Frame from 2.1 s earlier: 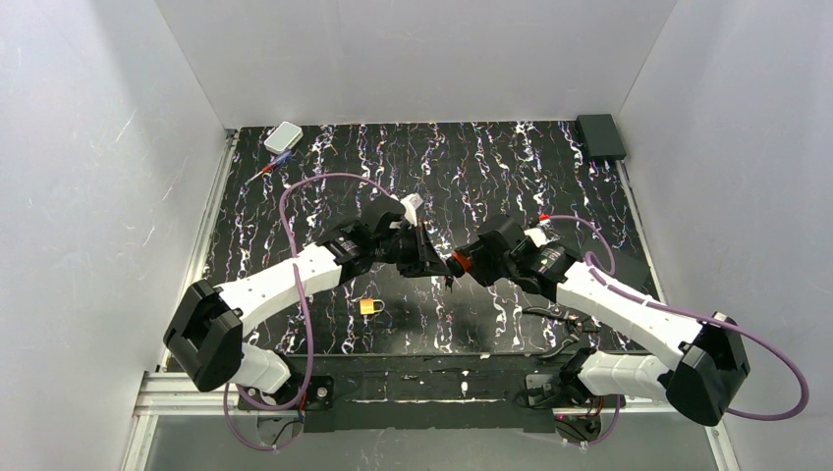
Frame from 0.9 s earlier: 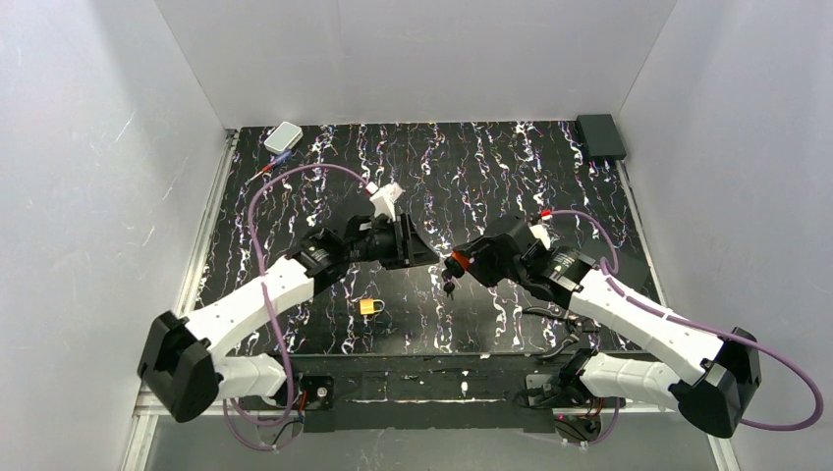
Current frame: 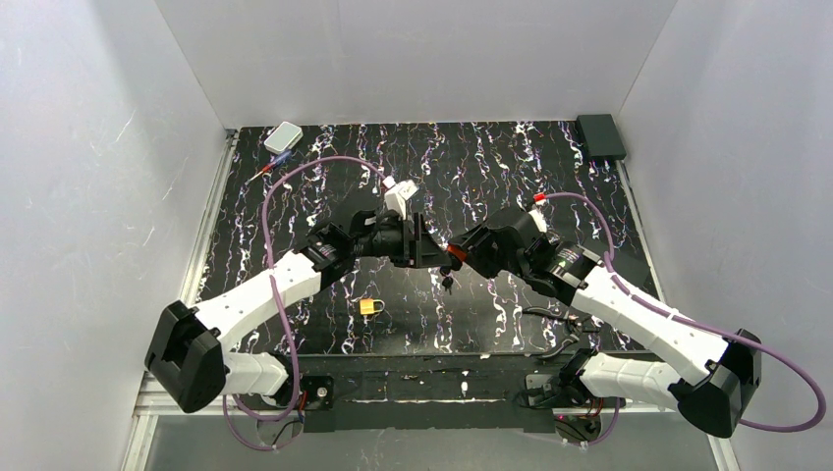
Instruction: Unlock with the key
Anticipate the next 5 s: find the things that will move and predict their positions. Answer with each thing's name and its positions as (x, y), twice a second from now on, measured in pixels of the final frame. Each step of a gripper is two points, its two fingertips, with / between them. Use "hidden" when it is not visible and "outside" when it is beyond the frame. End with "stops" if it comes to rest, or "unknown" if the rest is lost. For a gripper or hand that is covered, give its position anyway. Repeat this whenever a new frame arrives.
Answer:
orange padlock: (457, 252) (458, 247) (460, 243) (461, 235) (466, 231) (467, 228) (464, 228) (471, 232) stops
black-headed keys: (446, 278) (443, 273) (445, 272) (444, 263) (449, 267) (449, 269) (447, 267) (452, 264) stops
left gripper: (452, 260)/(449, 265) (457, 259)/(454, 264) (462, 256)/(458, 262) (465, 247)/(461, 254) (465, 246)/(461, 253) (465, 246)/(461, 252) (461, 241)/(458, 248) (446, 248)/(443, 252) (453, 254)/(450, 260) (457, 258)/(455, 264) (458, 259)/(456, 264)
right gripper: (452, 241)/(463, 259) (452, 237)/(463, 255) (454, 228)/(468, 247) (472, 236)/(477, 246) (465, 238)/(471, 246) (461, 233)/(468, 243) (457, 232)/(464, 240) (467, 233)/(472, 243) stops

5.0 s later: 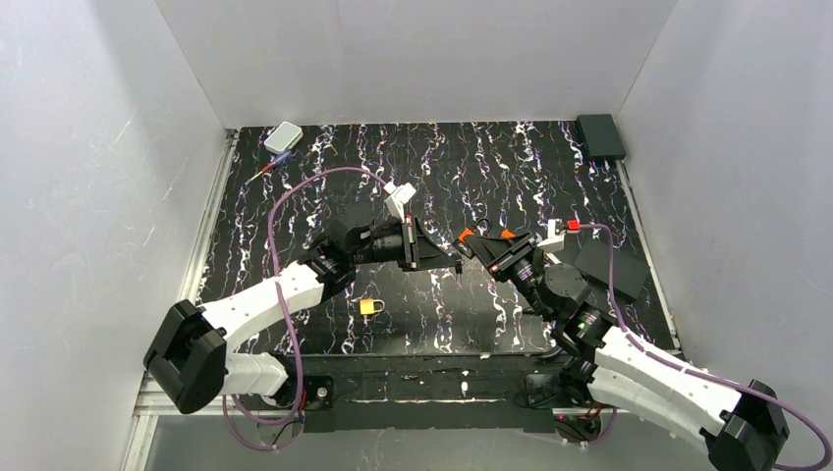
orange padlock: (469, 238) (470, 241) (471, 243) (475, 241) (466, 242) (456, 242) (454, 241) (450, 246) (440, 245) (431, 249) (424, 254)
black-headed keys: (457, 265) (458, 263) (457, 270) (457, 272) (450, 279) (440, 282) (440, 282) (435, 285) (420, 279) (408, 279) (405, 285)
left gripper: (458, 259)/(456, 264) (459, 259)/(457, 265) (458, 261)/(454, 269) (445, 273)/(442, 278) (449, 272)/(446, 278) (457, 268)/(453, 275) (459, 264)/(455, 271) (456, 264)/(451, 272) (442, 260)/(436, 270) (430, 261)/(425, 272) (423, 263)/(419, 275)
right gripper: (465, 237)/(471, 246) (467, 237)/(474, 248) (468, 239)/(475, 251) (469, 243)/(477, 250) (459, 247)/(468, 253) (449, 249)/(457, 255) (448, 247)/(456, 254) (464, 236)/(458, 248) (461, 234)/(460, 244) (449, 237)/(451, 245) (433, 238)/(432, 246)

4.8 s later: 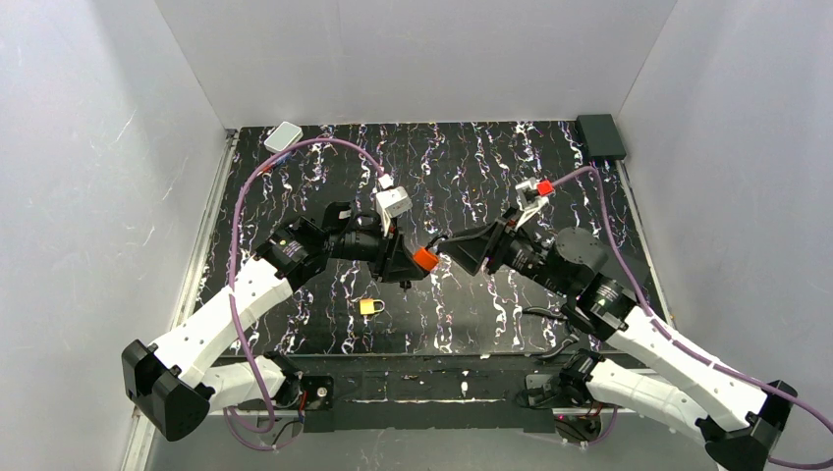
orange padlock: (428, 255) (421, 253) (417, 250) (414, 248) (413, 248) (414, 252) (428, 270) (432, 276) (426, 264) stops
black-headed keys: (406, 284) (403, 284) (397, 280) (393, 276) (394, 276) (396, 279) (405, 298) (406, 304) (402, 295) stops
left gripper: (427, 265)/(423, 277) (421, 262)/(417, 274) (416, 259)/(412, 271) (413, 257)/(409, 268) (413, 258)/(409, 269) (413, 260)/(409, 271) (427, 280)/(423, 293) (431, 285)/(425, 298) (424, 274)/(419, 286) stops
right gripper: (440, 239)/(439, 248) (426, 239)/(425, 248) (418, 236)/(419, 245) (413, 232)/(416, 240) (408, 234)/(411, 242) (407, 236)/(411, 243) (407, 238)/(413, 245) (407, 242)/(414, 248) (457, 217)/(464, 231) (431, 238)/(435, 247) (420, 242)/(424, 250)

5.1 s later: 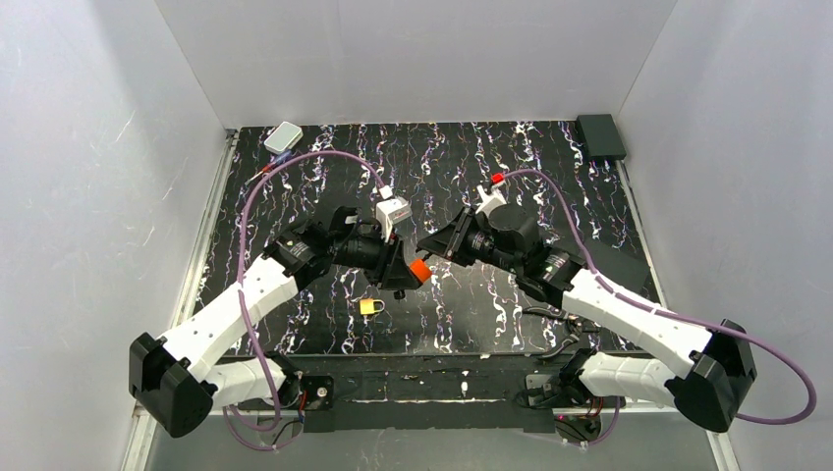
orange padlock: (423, 267) (436, 275) (441, 284) (452, 294) (449, 291) (438, 275) (431, 257) (428, 242) stops
black-headed keys: (400, 293) (412, 302) (423, 306) (440, 314) (441, 309) (432, 296) (424, 283) (420, 271) stops
left gripper: (420, 276)/(416, 288) (434, 285)/(429, 297) (435, 285)/(431, 293) (419, 270)/(401, 278) (388, 249)/(372, 268) (371, 236)/(362, 264) (370, 234)/(361, 263) (371, 234)/(362, 263) (369, 233)/(361, 262) (365, 232)/(357, 261) (360, 231)/(354, 261)
right gripper: (418, 242)/(423, 250) (427, 248)/(431, 256) (433, 260)/(438, 268) (445, 272)/(450, 281) (443, 271)/(450, 279) (430, 255)/(441, 262) (421, 236)/(435, 242) (416, 215)/(433, 221) (420, 202)/(433, 212) (438, 216)/(452, 237) (464, 235)/(478, 263)

